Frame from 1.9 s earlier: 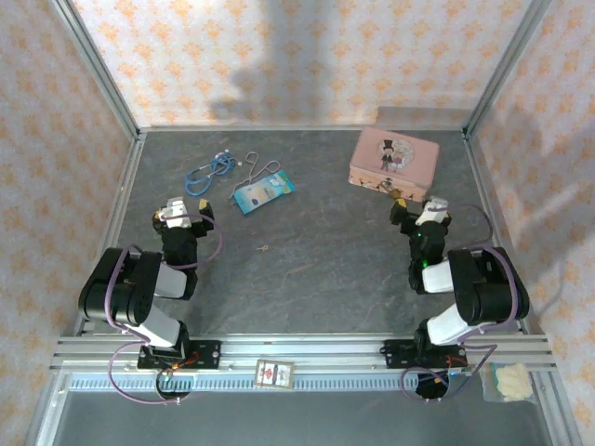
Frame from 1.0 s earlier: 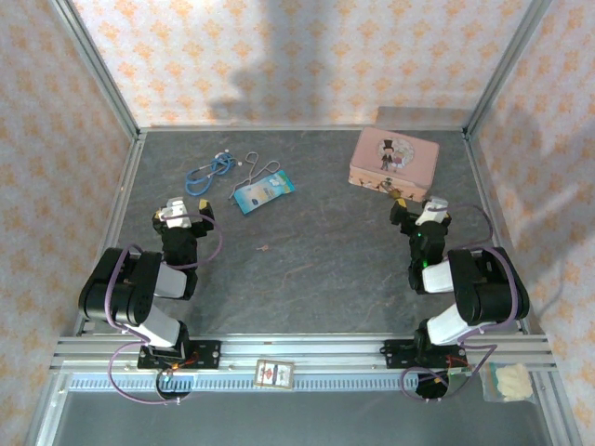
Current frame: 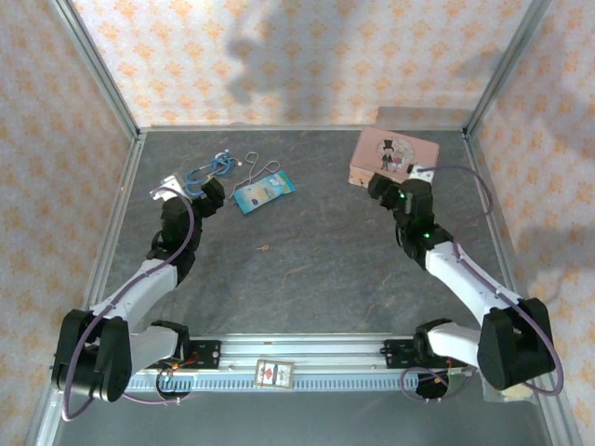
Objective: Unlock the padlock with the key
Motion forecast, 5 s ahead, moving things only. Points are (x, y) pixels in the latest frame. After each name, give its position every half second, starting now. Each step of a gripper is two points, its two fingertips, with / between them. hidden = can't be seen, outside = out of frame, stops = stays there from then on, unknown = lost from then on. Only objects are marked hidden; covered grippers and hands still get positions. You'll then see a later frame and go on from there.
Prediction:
small metal key: (263, 248) (263, 248) (264, 248) (269, 247) (273, 246) (289, 228) (289, 221) (293, 217) (290, 207) (299, 206) (300, 207)
robot's left gripper: (183, 194)/(211, 180) (218, 206)/(243, 191) (185, 224)/(204, 202) (186, 219)/(204, 198) (198, 219)/(213, 199) (251, 228)/(263, 212) (282, 214)/(289, 203) (290, 210)/(290, 210) (287, 196)/(287, 196) (301, 196)/(301, 197) (302, 197)/(302, 197)
robot's right gripper: (380, 176)/(408, 186) (310, 208)/(331, 206) (261, 247)/(271, 239) (262, 253)/(267, 248) (280, 244)/(280, 244) (294, 228)/(294, 228) (294, 220)/(294, 220) (295, 217)/(295, 217) (309, 195)/(317, 195) (306, 202)/(310, 201) (302, 205)/(304, 204)

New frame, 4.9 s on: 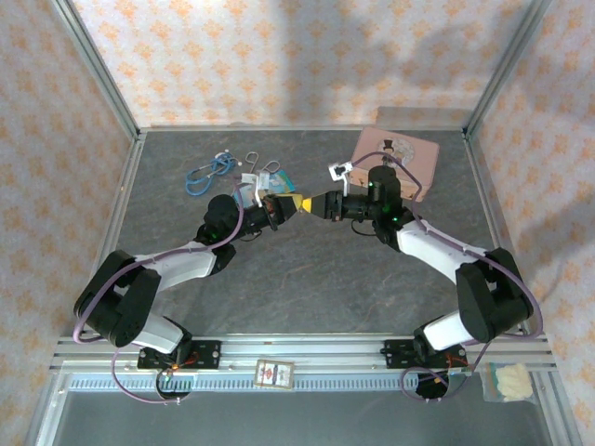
robot's left gripper: (302, 197)/(302, 197) (301, 194)/(301, 194) (299, 192)/(299, 192) (300, 190)/(300, 190) (301, 194)/(301, 194) (302, 193)/(302, 193) (299, 192)/(304, 194) (277, 182)/(289, 180) (298, 195)/(305, 195) (299, 193)/(299, 193) (274, 190)/(274, 190)
robot's right gripper: (302, 205)/(305, 203) (301, 203)/(303, 202) (300, 205)/(301, 204) (300, 209)/(302, 208) (303, 204)/(305, 202) (300, 205)/(301, 204) (301, 205)/(301, 205) (306, 201)/(306, 201) (302, 205)/(302, 205) (302, 203)/(305, 202) (386, 145)/(414, 158)

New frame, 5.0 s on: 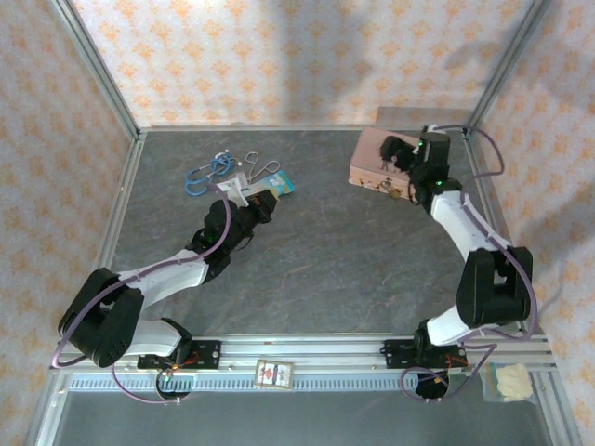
brass padlock: (393, 192) (393, 192) (389, 193) (349, 216) hidden hidden hidden hidden hidden hidden hidden
pink tin box: (394, 164) (394, 164) (382, 164) (334, 188) (335, 189) (337, 189) (337, 189) (327, 187) (323, 185) (324, 182) (326, 181)
blue wipes packet: (264, 191) (264, 191) (264, 191) (261, 190) (261, 190) (261, 190) (261, 190) (255, 190) stops
robot's left gripper: (273, 190)/(274, 190) (271, 197)/(271, 197) (270, 197)/(270, 197) (271, 198)/(271, 198) (271, 197)/(271, 197) (273, 196)/(274, 196) (270, 195)/(270, 195) (269, 196)/(269, 196) (267, 198)/(267, 198) (265, 199)/(265, 199) (261, 199)/(262, 199)
robot's right gripper: (389, 144)/(416, 158) (423, 154)/(449, 169) (397, 161)/(417, 168) (353, 182)/(372, 181) (361, 169)/(389, 170) (332, 228)/(358, 225) (330, 226)/(356, 219) (317, 226)/(340, 218) (317, 220)/(340, 214) (320, 218)/(340, 214) (338, 216)/(348, 218)

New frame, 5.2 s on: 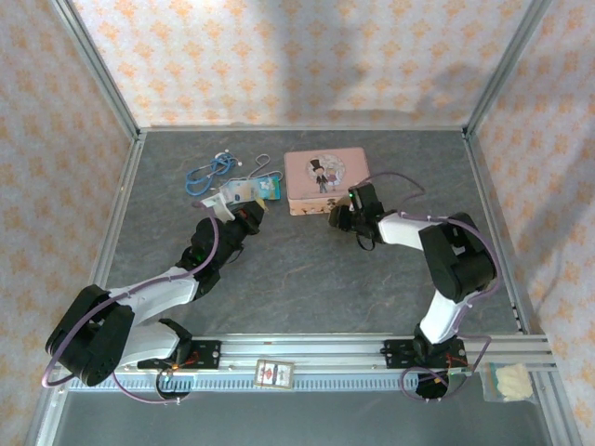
small metal key: (266, 210) (264, 207) (263, 206) (263, 208) (262, 210) (267, 209) (279, 203) (291, 197) (295, 197) (296, 197) (303, 199)
robot's left gripper: (260, 199)/(260, 199) (258, 198)/(258, 198) (258, 198)/(258, 198) (257, 199)/(257, 199) (256, 201)/(256, 201) (265, 200)/(265, 200) (289, 187)/(289, 187) (292, 187)/(292, 187) (292, 185)/(292, 185) (292, 187)/(292, 187) (274, 193)/(286, 190)
robot's right gripper: (334, 217)/(347, 220) (330, 206)/(350, 205) (327, 210)/(347, 205) (316, 211)/(333, 208) (313, 213)/(332, 213) (314, 213)/(334, 212) (303, 196)/(309, 196) (297, 196)/(299, 195) (294, 197)/(295, 196) (293, 199)/(293, 199) (309, 198)/(309, 198)

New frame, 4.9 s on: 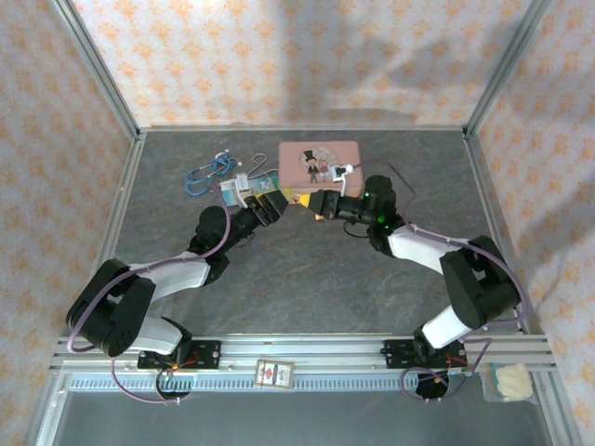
small metal key: (297, 198) (329, 201) (348, 205) (349, 206) (348, 217) (342, 226) (337, 225) (334, 223) stops
robot's left gripper: (278, 191)/(289, 189) (293, 212)/(308, 209) (306, 216)/(321, 213) (317, 210)/(328, 209) (326, 208)/(328, 208) stops
robot's right gripper: (301, 199)/(301, 199) (343, 205)/(343, 205) (352, 205)/(352, 205) (352, 209)/(352, 209) (352, 221)/(352, 221) (345, 230)/(345, 230) (338, 229)/(338, 229) stops

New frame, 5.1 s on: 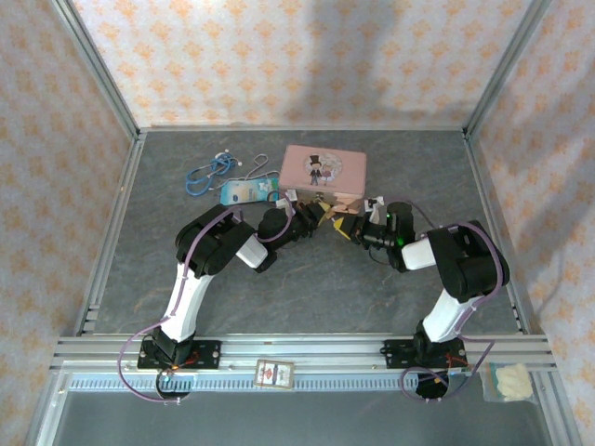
small metal key: (333, 219) (332, 220) (332, 219) (332, 218) (332, 217) (333, 215) (336, 213) (338, 207) (337, 213) (343, 231) (342, 240)
brass padlock: (328, 212) (327, 213) (326, 213) (326, 214) (328, 213) (329, 211) (331, 208) (334, 202) (331, 208) (338, 222) (338, 232)
pink tin box: (322, 177) (321, 179) (320, 179) (320, 179) (321, 179) (321, 179) (322, 179) (324, 179) (323, 180) (328, 189) (327, 190)
robot's left gripper: (328, 208)/(328, 207) (327, 210)/(327, 209) (326, 210)/(326, 209) (326, 210)/(326, 209) (327, 211)/(327, 211) (328, 210)/(328, 210) (331, 208)/(331, 208) (334, 197)/(334, 197) (331, 202)/(331, 202) (338, 217)/(338, 217) (335, 229)/(339, 225)
robot's right gripper: (336, 224)/(336, 224) (335, 224)/(335, 224) (336, 222)/(336, 222) (337, 221)/(337, 221) (336, 222)/(336, 222) (334, 220)/(334, 220) (336, 219)/(336, 219) (339, 207)/(339, 207) (339, 210)/(338, 212) (356, 202)/(361, 212) (365, 213)/(376, 220)

